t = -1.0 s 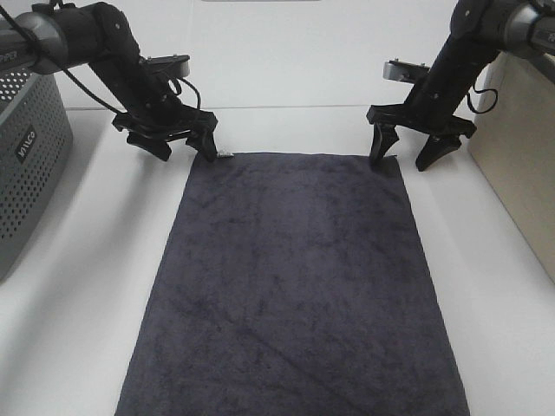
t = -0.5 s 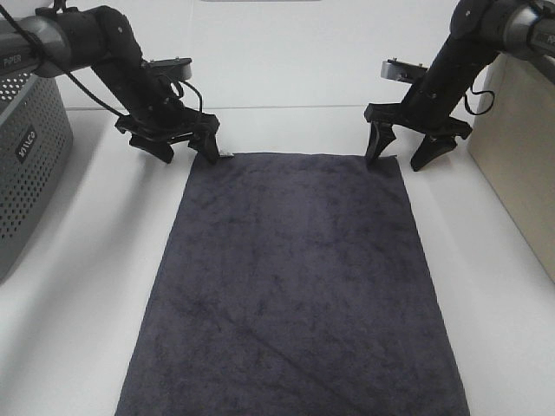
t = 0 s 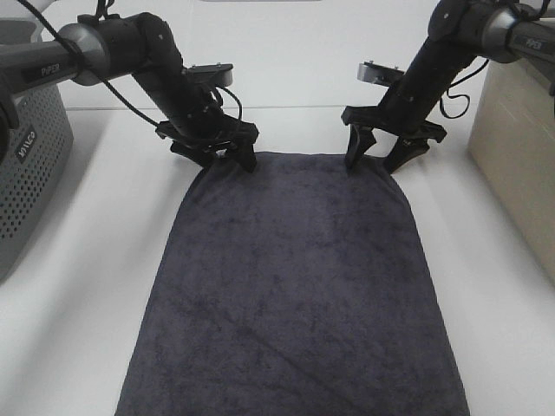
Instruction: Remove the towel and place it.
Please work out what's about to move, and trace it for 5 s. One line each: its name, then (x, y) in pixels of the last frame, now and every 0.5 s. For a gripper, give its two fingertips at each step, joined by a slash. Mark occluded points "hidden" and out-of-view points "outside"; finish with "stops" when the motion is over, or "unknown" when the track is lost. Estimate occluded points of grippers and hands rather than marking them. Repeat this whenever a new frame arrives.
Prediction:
dark grey towel: (293, 293) (293, 290) (287, 275) (281, 259) (277, 247) (277, 251) (277, 256) (277, 261) stops
left gripper: (207, 166)/(251, 170) (225, 174)/(232, 173) (233, 142)/(238, 140) (241, 108)/(246, 104) (245, 87)/(251, 81) (244, 100)/(250, 96) (245, 107)/(251, 103) (241, 106)/(248, 101) (235, 101)/(245, 94) stops
right gripper: (349, 169)/(388, 172) (358, 175)/(364, 175) (349, 133)/(358, 140) (340, 88)/(353, 102) (333, 51)/(349, 70) (331, 65)/(346, 80) (328, 83)/(337, 97) (327, 83)/(337, 99) (329, 78)/(343, 94) (332, 88)/(346, 104) (328, 97)/(343, 110)

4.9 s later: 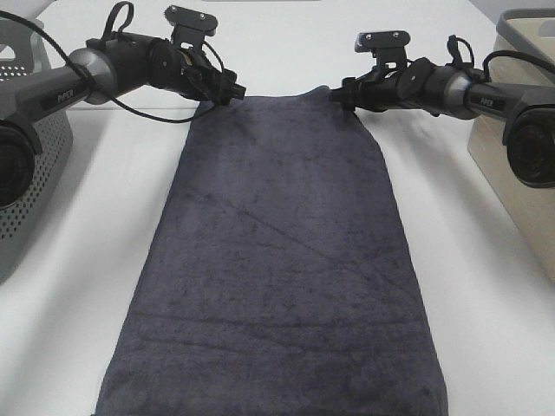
left gripper: (232, 101)/(245, 92) (232, 101)/(245, 92) (232, 101)/(245, 92) (232, 101)/(245, 92) (232, 101)/(245, 92) (231, 101)/(244, 92) (205, 91)/(228, 86) (143, 50)/(193, 61) outside outside outside
right gripper: (330, 95)/(345, 108) (312, 108)/(327, 117) (318, 111)/(331, 118) (325, 111)/(335, 117) (325, 106)/(336, 113) (326, 83)/(339, 93) (323, 54)/(334, 67) outside outside outside outside

